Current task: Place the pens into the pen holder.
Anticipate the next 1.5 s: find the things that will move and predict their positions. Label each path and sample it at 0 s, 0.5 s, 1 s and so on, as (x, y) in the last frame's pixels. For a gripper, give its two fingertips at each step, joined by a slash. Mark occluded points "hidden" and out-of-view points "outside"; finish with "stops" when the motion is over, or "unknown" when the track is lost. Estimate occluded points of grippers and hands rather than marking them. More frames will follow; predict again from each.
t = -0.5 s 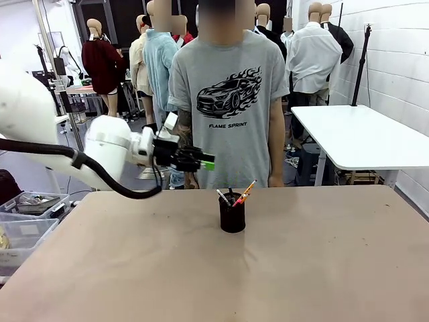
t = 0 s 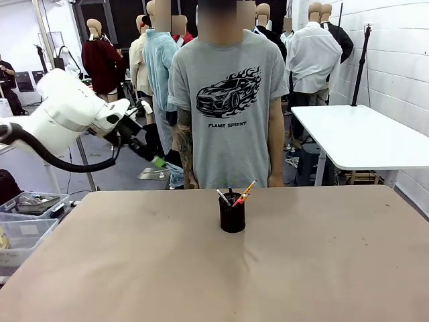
robot's left gripper: (160, 166)/(155, 161) (91, 177)/(76, 175) (59, 181)/(39, 181) (61, 180)/(42, 180)

